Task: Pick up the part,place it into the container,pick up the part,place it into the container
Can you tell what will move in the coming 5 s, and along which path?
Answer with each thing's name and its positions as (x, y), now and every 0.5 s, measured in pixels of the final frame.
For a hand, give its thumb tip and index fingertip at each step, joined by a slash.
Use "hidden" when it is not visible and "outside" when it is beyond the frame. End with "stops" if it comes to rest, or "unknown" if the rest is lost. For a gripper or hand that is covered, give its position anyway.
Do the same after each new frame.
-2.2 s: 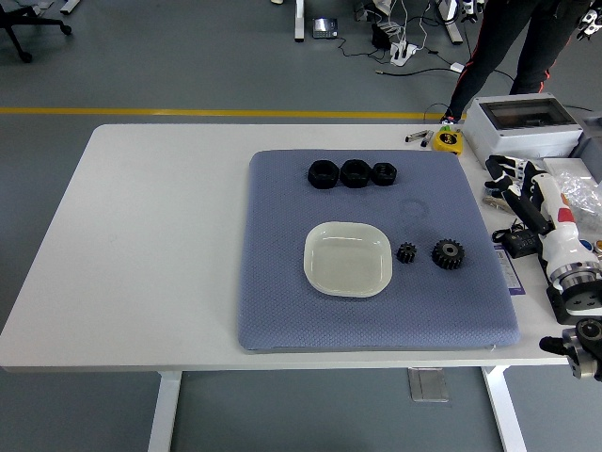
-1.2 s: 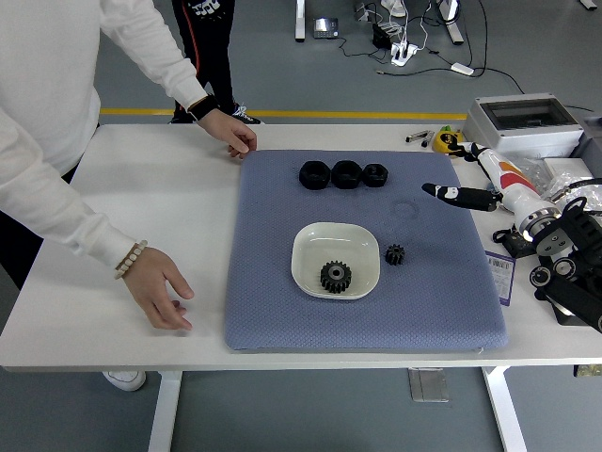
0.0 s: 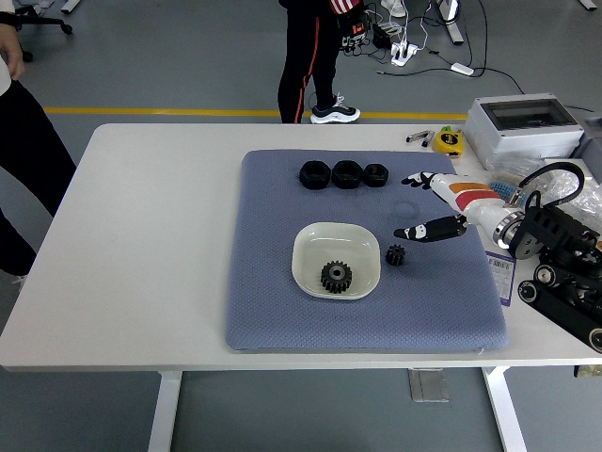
five-fingered robot hand: (394, 233)/(402, 182) (390, 250)/(396, 201) (391, 260)/(395, 219) (390, 267)/(395, 233) (390, 267)/(398, 240) (391, 266)/(401, 248) (392, 260)/(402, 243) (391, 257)/(400, 240) (390, 259)/(398, 229) (388, 267)/(392, 231) (390, 267)/(394, 239)

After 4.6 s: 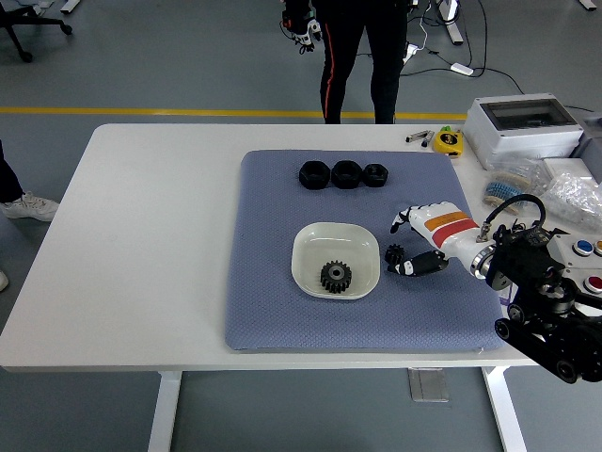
small black gear: (395, 254) (397, 255) (399, 257) (398, 253) (389, 230) (362, 244) (338, 264) (342, 270) stops
five-fingered robot hand: (388, 268)/(391, 232) (390, 267)/(394, 241) (393, 266)/(397, 249) (392, 262)/(395, 244) (384, 241)/(386, 223) (361, 258)/(356, 234) (340, 281)/(330, 253) (338, 288)/(334, 256) (333, 240)/(339, 203) (380, 167)/(390, 132) (472, 135)/(465, 107)

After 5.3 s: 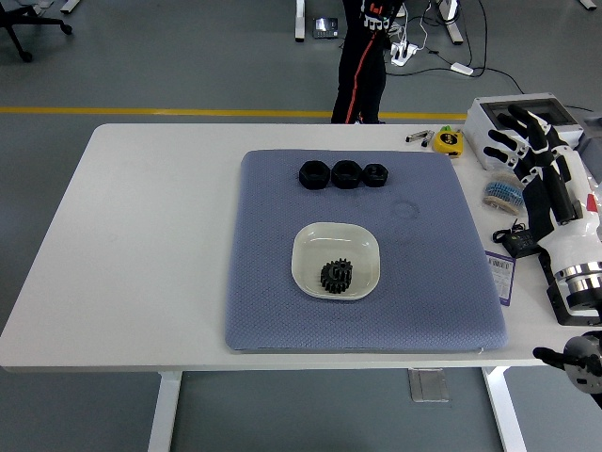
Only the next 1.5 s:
five-fingered robot hand: (532, 132)/(509, 107) (489, 171)/(490, 133) (479, 179)/(475, 140) (469, 186)/(459, 149)

